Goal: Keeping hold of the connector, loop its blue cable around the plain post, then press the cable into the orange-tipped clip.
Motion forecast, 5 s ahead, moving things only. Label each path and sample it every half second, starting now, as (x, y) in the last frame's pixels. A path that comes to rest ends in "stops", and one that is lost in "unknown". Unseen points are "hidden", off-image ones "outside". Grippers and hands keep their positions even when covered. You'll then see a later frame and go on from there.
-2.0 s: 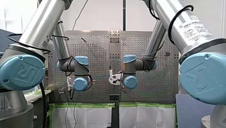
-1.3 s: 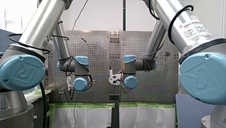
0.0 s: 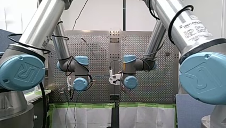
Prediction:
blue cable with connector: (81, 90) (81, 90) (81, 90) (81, 90) (81, 90) (80, 90) (80, 91) (80, 93) (79, 93) (78, 91) (78, 86)
robot's left gripper: (89, 78) (89, 78) (89, 78) (89, 78) (89, 78) (89, 79) (89, 82) (89, 82) (89, 82) (86, 80) (85, 71)
robot's right gripper: (121, 75) (121, 75) (121, 75) (121, 75) (121, 75) (121, 75) (121, 75) (121, 82) (122, 91) (122, 85) (119, 73)

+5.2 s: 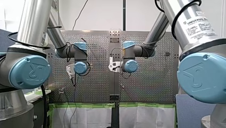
blue cable with connector: (79, 83) (79, 74) (76, 66) (74, 59) (73, 58) (72, 58) (70, 60) (71, 63) (74, 66) (77, 70) (79, 72)
robot's left gripper: (86, 65) (83, 55) (79, 41) (76, 26) (76, 28) (73, 30) (71, 33) (73, 38) (75, 44) (76, 47) (78, 50)
robot's right gripper: (119, 67) (121, 52) (120, 38) (117, 37) (116, 33) (114, 30) (113, 35) (112, 39) (110, 48) (110, 56) (112, 65)

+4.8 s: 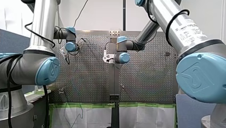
blue cable with connector: (79, 72) (80, 72) (81, 73) (83, 74) (85, 74) (85, 73) (85, 72) (85, 71) (86, 71) stops
robot's left gripper: (76, 48) (78, 50) (78, 52) stops
robot's right gripper: (110, 60) (113, 73) (114, 85) (118, 96) (125, 107) (131, 117) (132, 119) (131, 110) (132, 101) (135, 94) (139, 99)

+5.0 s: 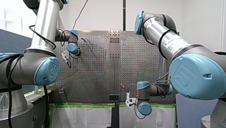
robot's left gripper: (78, 54) (78, 53) (78, 54) (77, 54) (77, 54) (75, 54) (75, 53) (73, 52) (73, 50) (75, 50) (72, 47)
robot's right gripper: (139, 99) (144, 95) (137, 96) (135, 94) (135, 90) stops

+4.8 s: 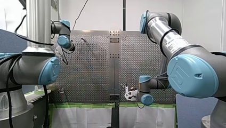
robot's left gripper: (72, 48) (75, 40) (74, 25) (79, 27) (83, 27) (81, 37) (79, 38) (78, 36) (78, 35) (85, 34) (93, 40)

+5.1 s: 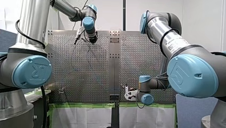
robot's left gripper: (94, 42) (93, 39) (94, 42) (93, 47) (92, 53) (90, 56) (89, 62) (90, 65) (93, 69) (94, 76) (97, 82)

